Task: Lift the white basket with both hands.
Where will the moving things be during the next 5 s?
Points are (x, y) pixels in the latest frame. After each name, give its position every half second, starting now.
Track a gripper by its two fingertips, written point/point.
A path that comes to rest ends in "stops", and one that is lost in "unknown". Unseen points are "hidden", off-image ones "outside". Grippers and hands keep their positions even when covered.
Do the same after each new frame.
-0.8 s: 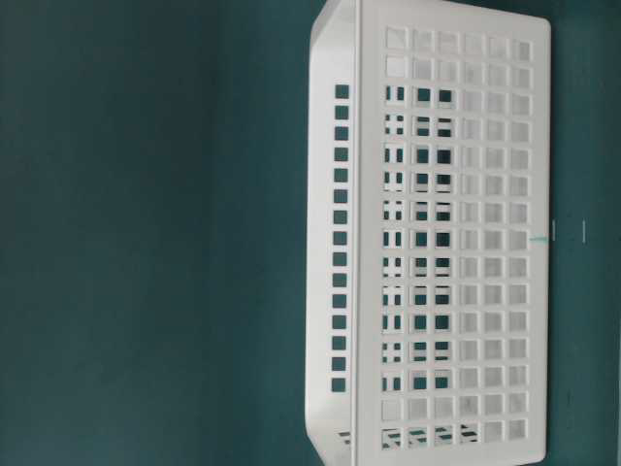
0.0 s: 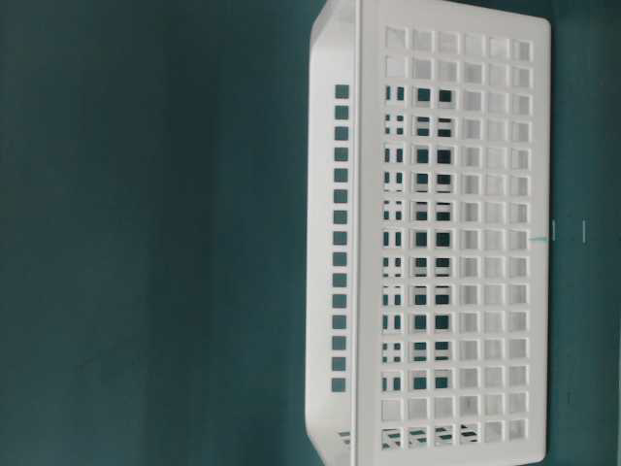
white perforated plastic basket: (427, 236) (427, 236) (427, 236) (427, 236) (427, 236) (427, 236) (427, 235) (426, 232) (426, 231) (415, 234) (409, 236)
left gripper: outside outside outside (221, 454)/(221, 462) (284, 430)/(284, 437) (348, 405)/(348, 411) (401, 389)/(400, 398) (410, 410)/(404, 436) (417, 428)/(407, 464) (404, 437)/(396, 464) (398, 448)/(390, 464)
right gripper: outside outside outside (273, 15)/(273, 9) (323, 35)/(323, 29) (374, 56)/(374, 50) (417, 69)/(416, 60) (423, 52)/(421, 27) (429, 40)/(425, 0) (417, 38)/(413, 0) (413, 32)/(409, 0)

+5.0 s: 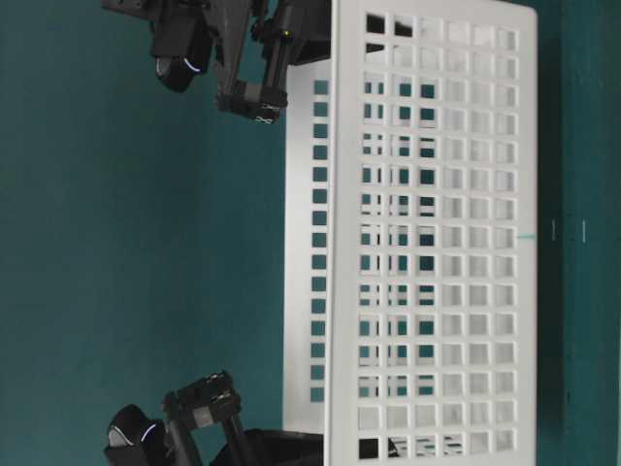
white perforated plastic basket: (409, 236) (443, 240) (478, 243) (506, 244) (516, 245) (519, 245) (518, 240) stops
left gripper: (398, 449)/(390, 464) (425, 459)/(417, 464) (457, 464)/(449, 464) (495, 464)/(487, 464) (507, 464)/(500, 464) (512, 464)/(504, 464) (522, 464)/(519, 464) (434, 464)/(432, 464) (371, 464)/(369, 464) outside outside
right gripper: (413, 32)/(409, 0) (450, 13)/(445, 0) (484, 0)/(478, 0) (514, 0)/(508, 0) (527, 0)/(521, 0) (530, 0)/(525, 0) (541, 10)/(539, 0) (472, 5)/(470, 0) (422, 0)/(420, 0) outside outside

